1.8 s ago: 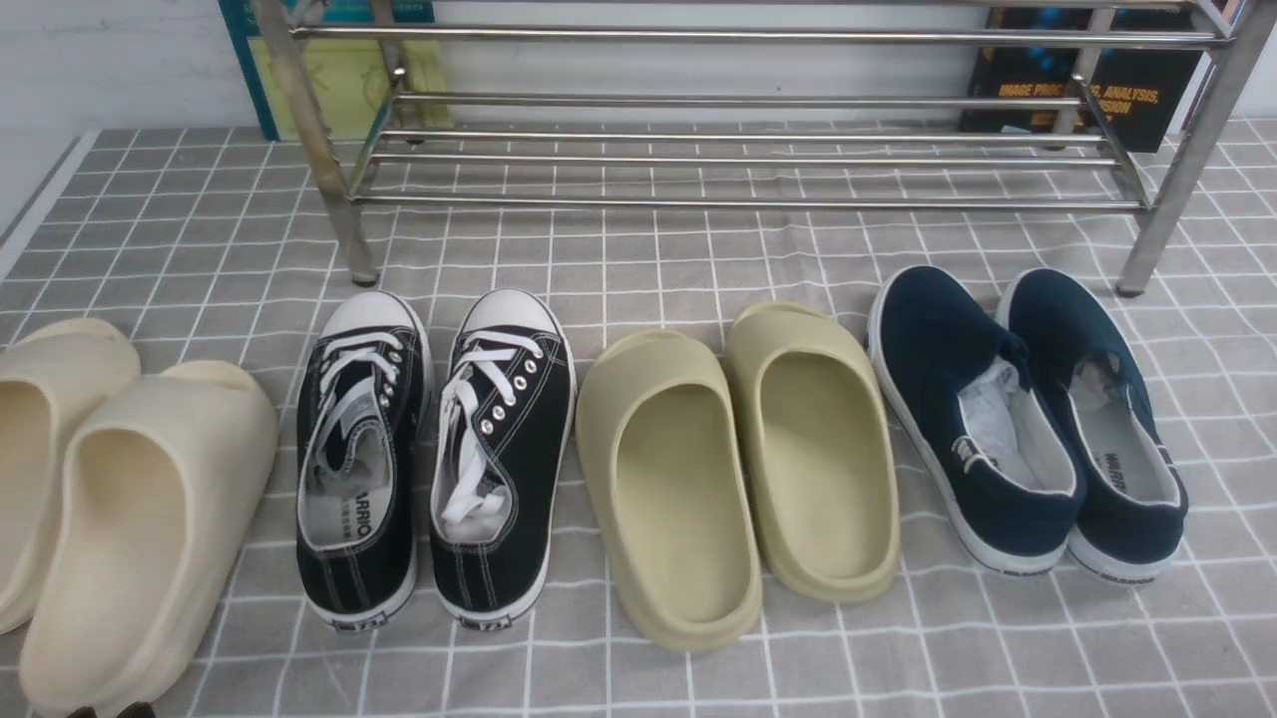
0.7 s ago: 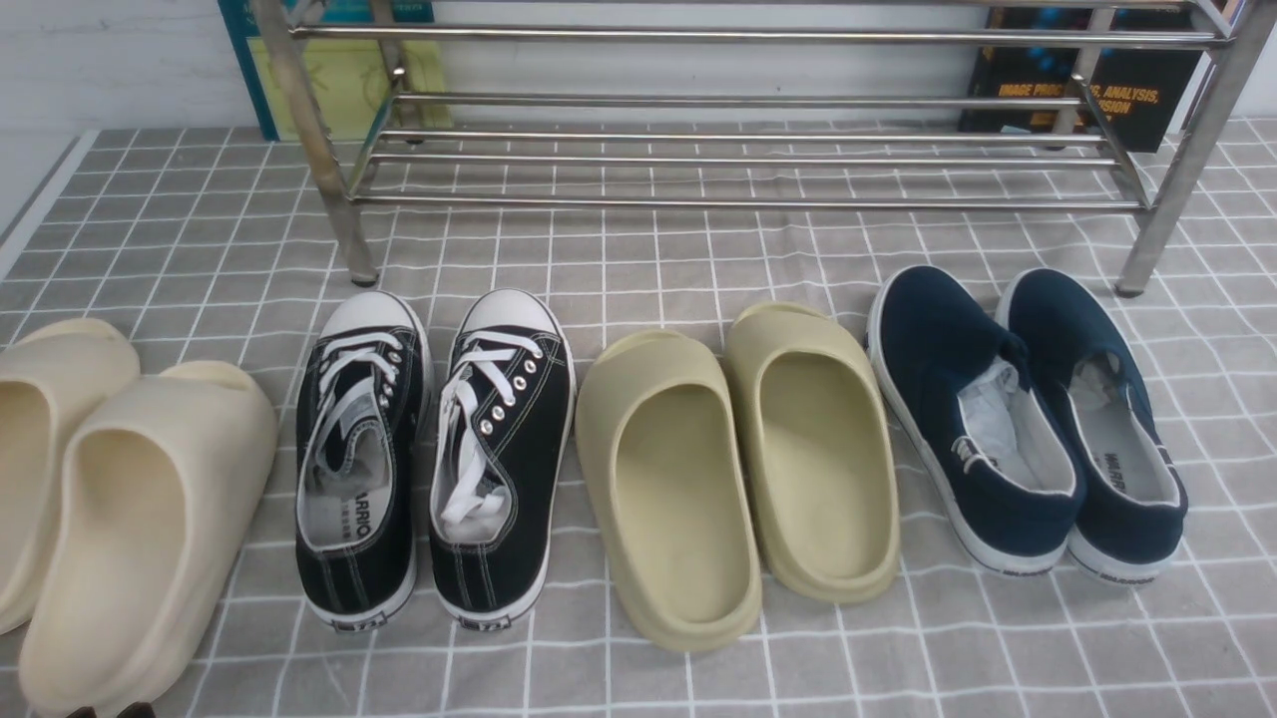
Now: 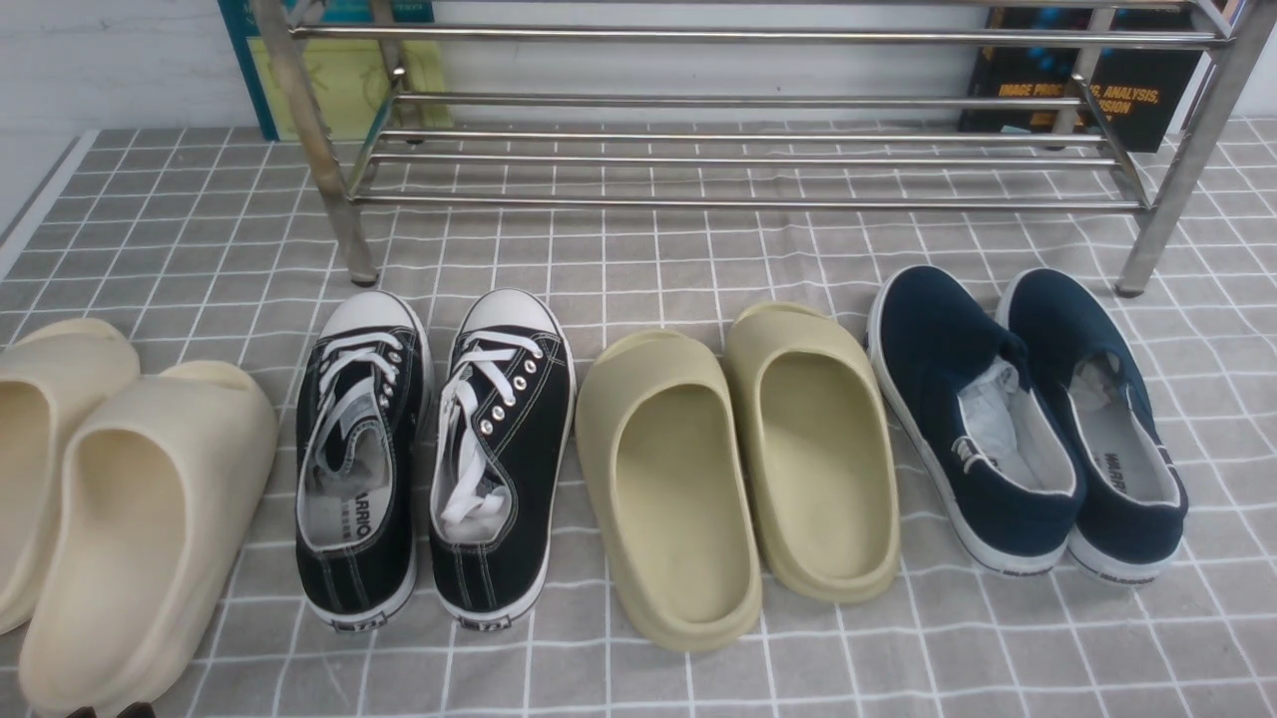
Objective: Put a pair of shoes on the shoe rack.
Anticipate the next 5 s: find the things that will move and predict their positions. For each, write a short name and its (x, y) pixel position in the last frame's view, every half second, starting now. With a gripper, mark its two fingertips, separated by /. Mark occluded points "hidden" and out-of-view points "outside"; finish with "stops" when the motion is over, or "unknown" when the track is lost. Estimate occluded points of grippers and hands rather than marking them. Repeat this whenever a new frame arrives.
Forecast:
navy slip-on shoe: (976, 417) (976, 417) (976, 417) (976, 417) (982, 393) (992, 353) (983, 281) (952, 179) (943, 158) (937, 150) (934, 146)
robot's right gripper: outside outside outside (1242, 262)/(1254, 262) (967, 453)/(1029, 435) (966, 477)/(974, 475) (964, 310)/(972, 307) (913, 215)/(920, 213) (913, 199)/(920, 196) (922, 189)/(960, 164) (984, 127)/(1075, 104)

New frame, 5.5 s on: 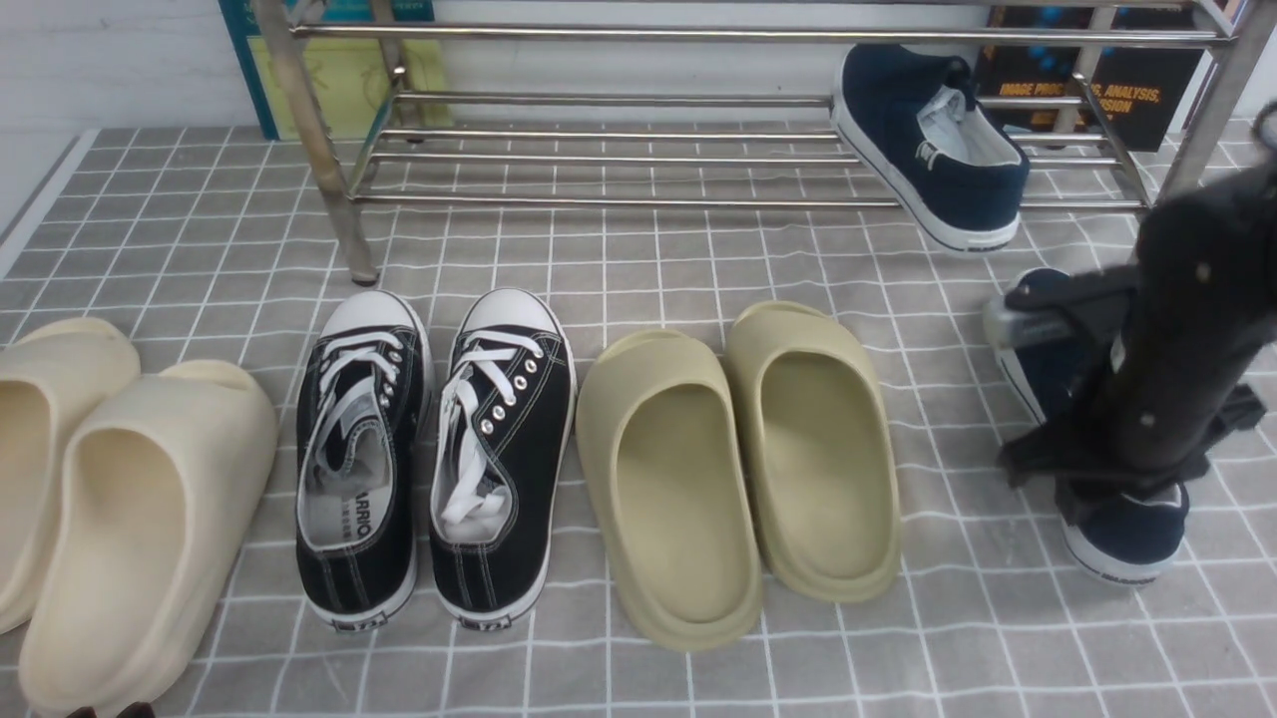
navy slip-on shoe: (1095, 423) (1181, 323) (1139, 285) (1091, 195) (1064, 160) (1043, 132) stops
robot's right gripper: (1066, 507)/(1115, 495) (1164, 410)/(1171, 408) (1086, 346)/(1093, 345) (1062, 268)/(1068, 266) (1048, 208)/(1053, 205) (1023, 193)/(1082, 160) (1047, 172)/(1108, 155) (1026, 236)/(1026, 236) (967, 206)/(990, 205) (914, 222)/(962, 206) (1024, 131)/(1073, 117)

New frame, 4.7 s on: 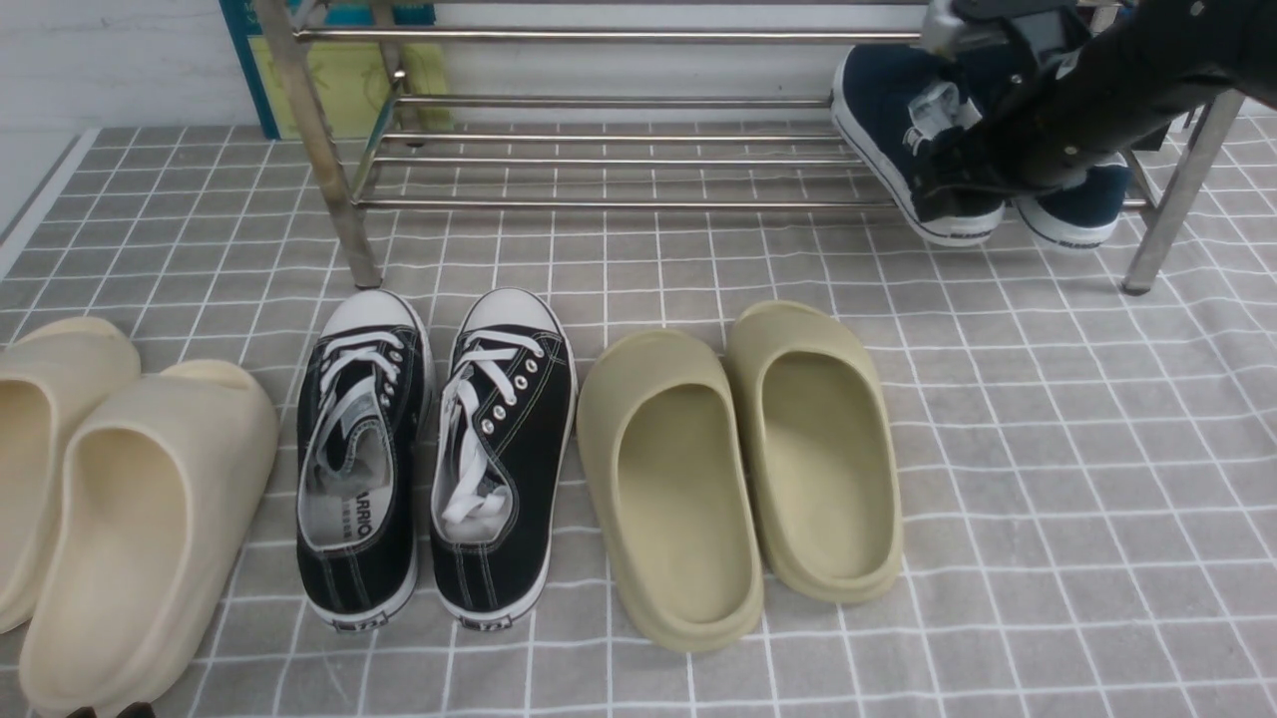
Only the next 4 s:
robot's right gripper: (922, 208)/(979, 193) outside outside outside outside outside stops

